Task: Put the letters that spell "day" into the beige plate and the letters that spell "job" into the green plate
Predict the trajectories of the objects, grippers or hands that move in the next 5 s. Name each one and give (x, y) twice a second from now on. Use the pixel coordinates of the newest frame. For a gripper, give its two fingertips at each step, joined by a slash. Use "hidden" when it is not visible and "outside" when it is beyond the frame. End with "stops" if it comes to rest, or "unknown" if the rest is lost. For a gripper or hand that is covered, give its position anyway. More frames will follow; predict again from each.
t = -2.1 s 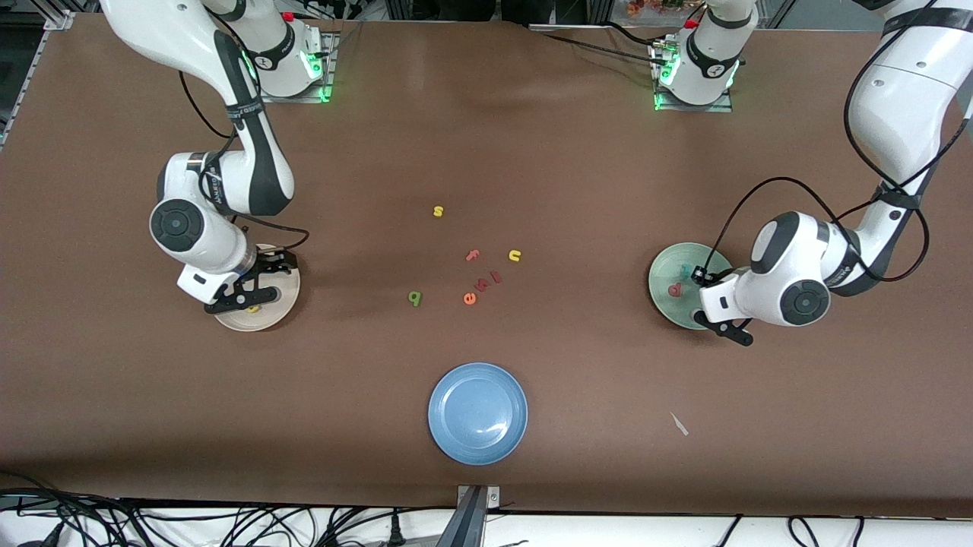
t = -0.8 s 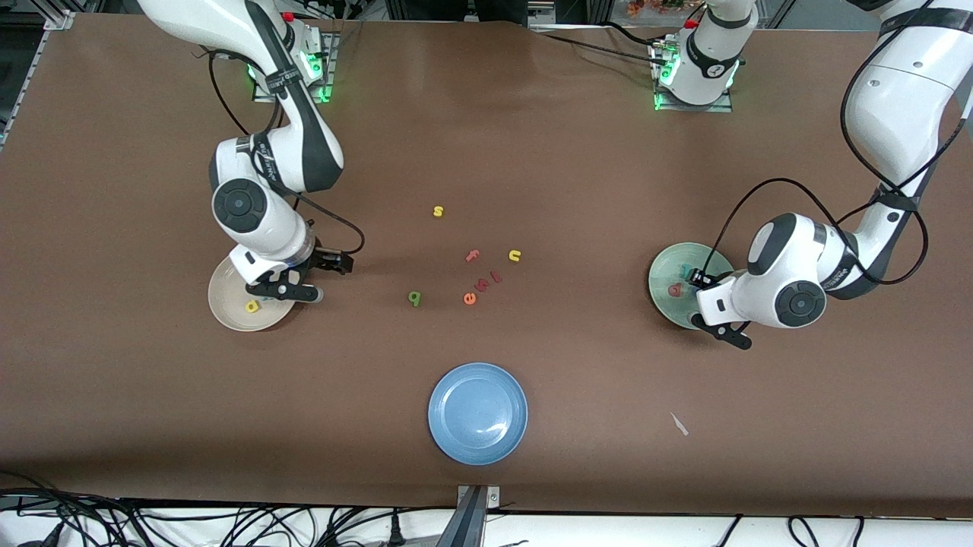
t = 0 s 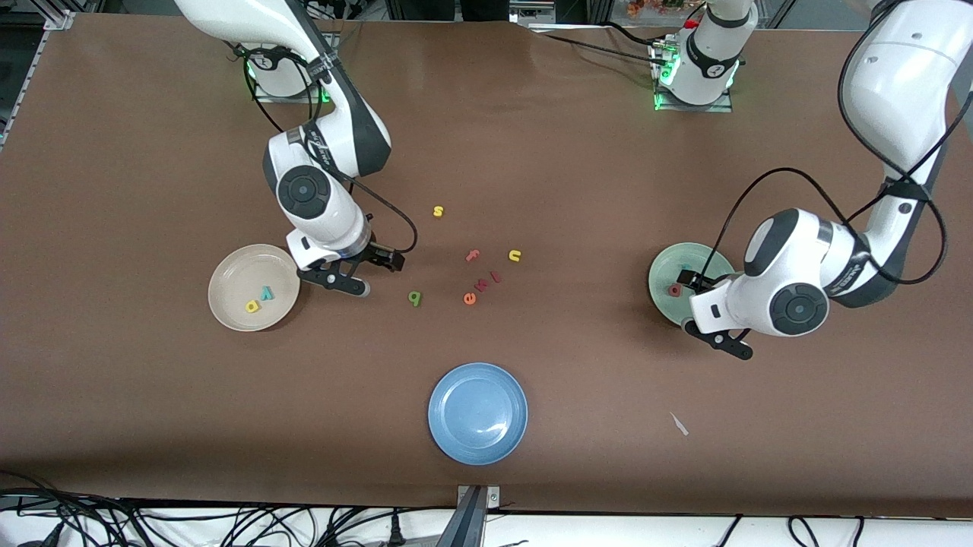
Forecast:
robot's left gripper: (688, 278)/(728, 296) (706, 285)/(754, 306) (747, 286)/(799, 303) (802, 267)/(854, 277) (806, 265)/(860, 271) (807, 228)/(866, 233) (821, 205)/(880, 209) (810, 205)/(870, 211) stops
robot's right gripper: (352, 256)/(391, 267) (366, 271)/(405, 282) (375, 279)/(414, 288) (383, 283)/(420, 292) (387, 285)/(425, 295) (394, 289)/(431, 298) (397, 290)/(428, 298) (402, 293)/(425, 298) (407, 295)/(421, 298) stops

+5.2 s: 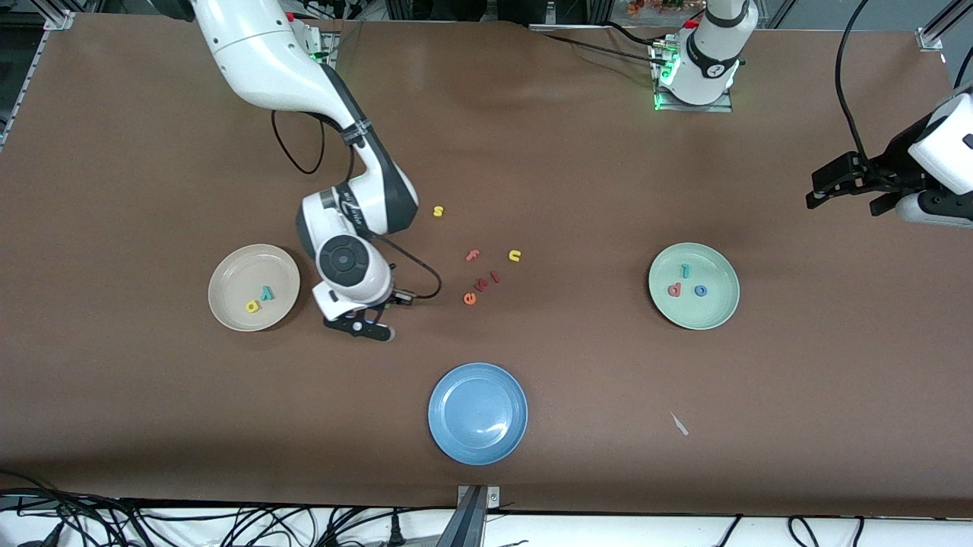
robot's right gripper: (380, 296)/(391, 299) (319, 292)/(331, 294) (263, 287)/(276, 287) (237, 286)/(262, 286) (270, 272)/(314, 273) (280, 247)/(325, 250) (261, 241)/(307, 245) (243, 237)/(289, 240) (178, 228)/(230, 234) (134, 219)/(191, 227) (98, 211)/(156, 216)

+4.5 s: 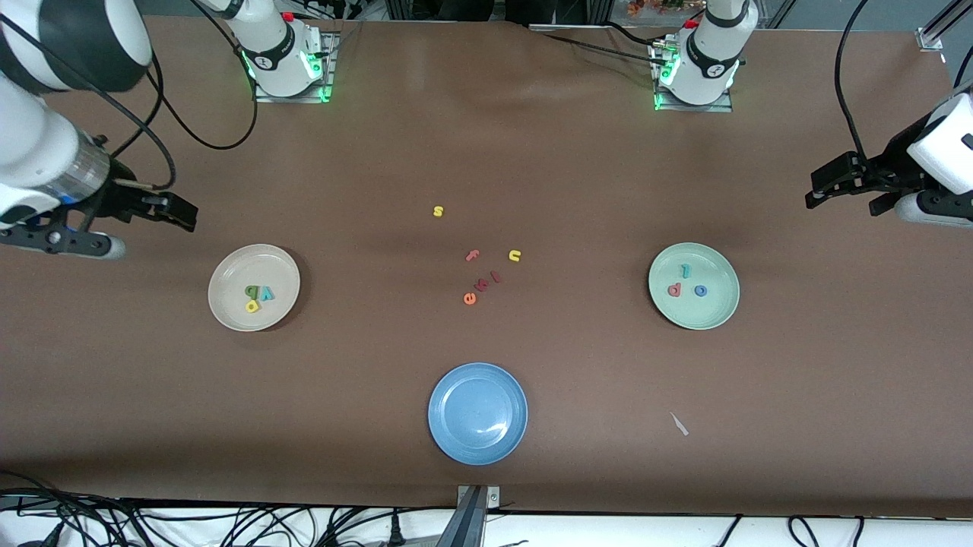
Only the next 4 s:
robot's right gripper: (132, 217)/(190, 226) (96, 211)/(155, 216) (91, 207)/(149, 213) (85, 207)/(144, 210) (74, 205)/(134, 207) (69, 203)/(129, 206) (77, 203)/(137, 205) stops

